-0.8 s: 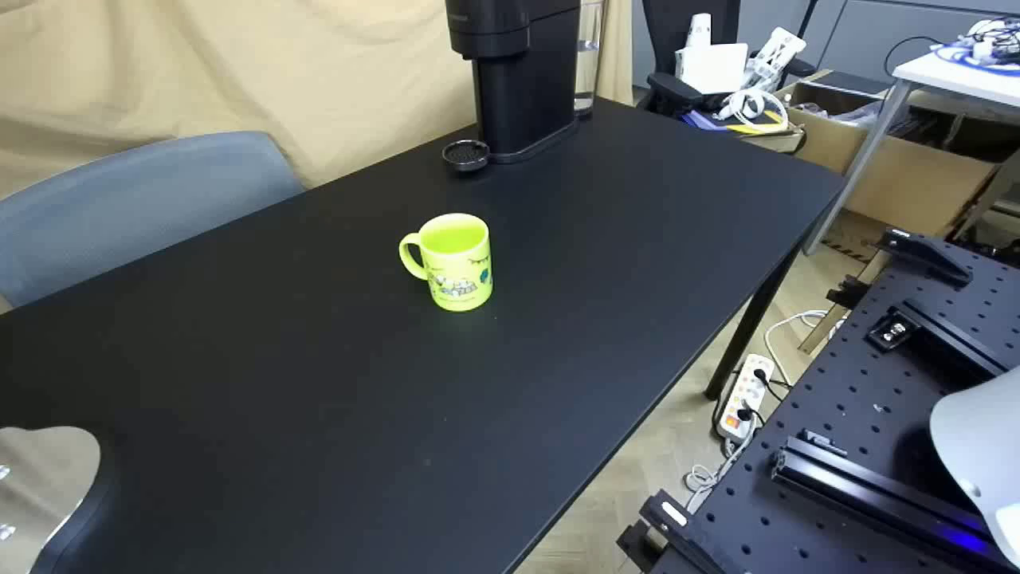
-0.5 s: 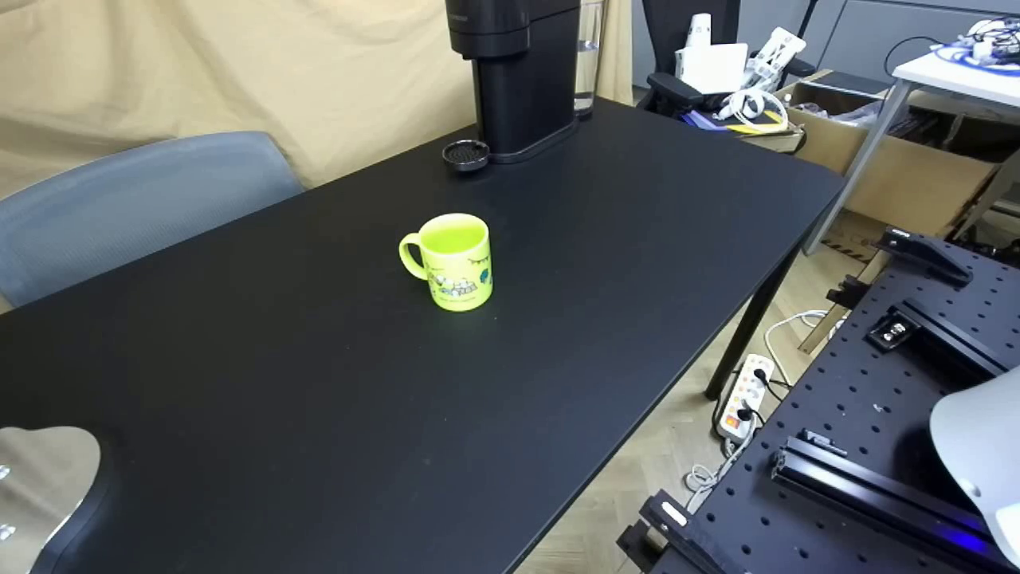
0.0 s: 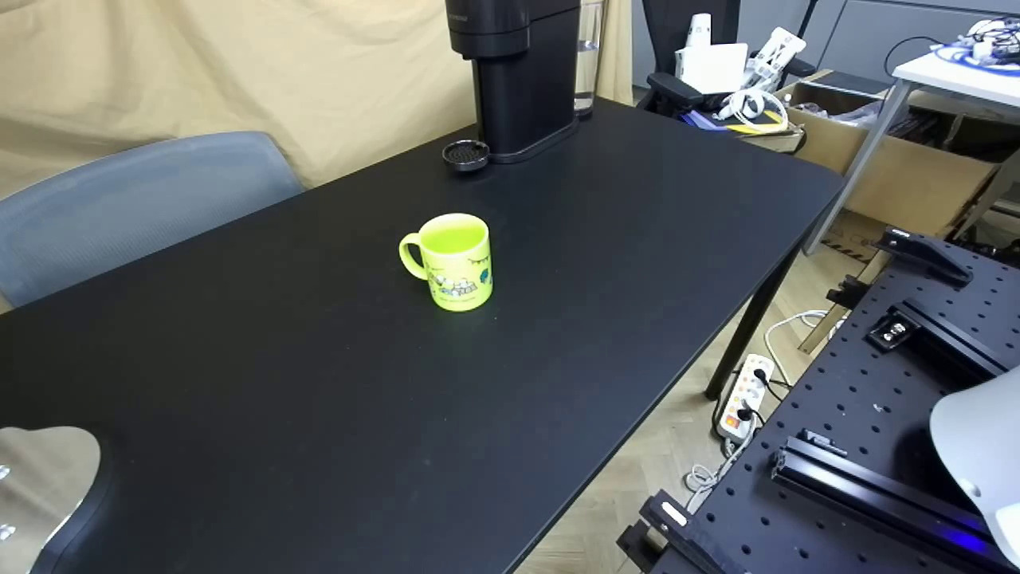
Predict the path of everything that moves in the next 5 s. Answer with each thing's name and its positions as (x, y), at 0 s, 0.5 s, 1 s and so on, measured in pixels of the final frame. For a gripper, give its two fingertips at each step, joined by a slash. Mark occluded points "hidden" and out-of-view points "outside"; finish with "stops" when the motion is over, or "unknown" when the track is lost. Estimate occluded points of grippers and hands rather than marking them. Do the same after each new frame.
lime green mug: (453, 262) (453, 262) (453, 262) (453, 262) (453, 262) (453, 262) (453, 262) (453, 262) (453, 260) (469, 259) (511, 263)
gripper: outside outside (607, 49)/(569, 75) (611, 68)/(578, 97) (536, 142)/(515, 180) (487, 159)/(472, 200) (492, 179)/(479, 220) (480, 217)/(473, 241) (467, 232)/(466, 237) (467, 218)/(466, 223) (513, 198)/(513, 202)

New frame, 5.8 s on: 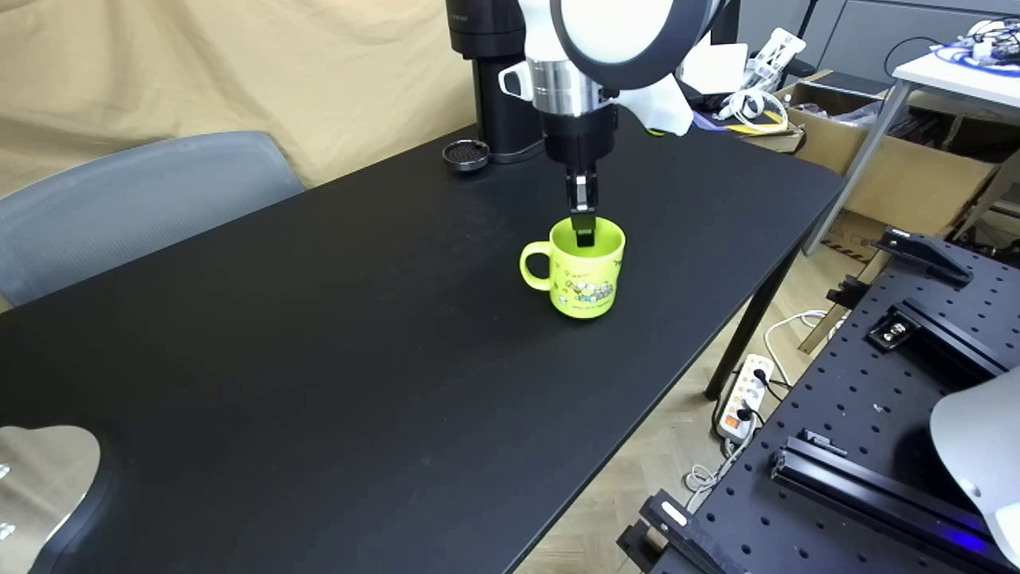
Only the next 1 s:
gripper: (583, 236)/(584, 240) (588, 233)/(588, 248) (590, 215)/(591, 249)

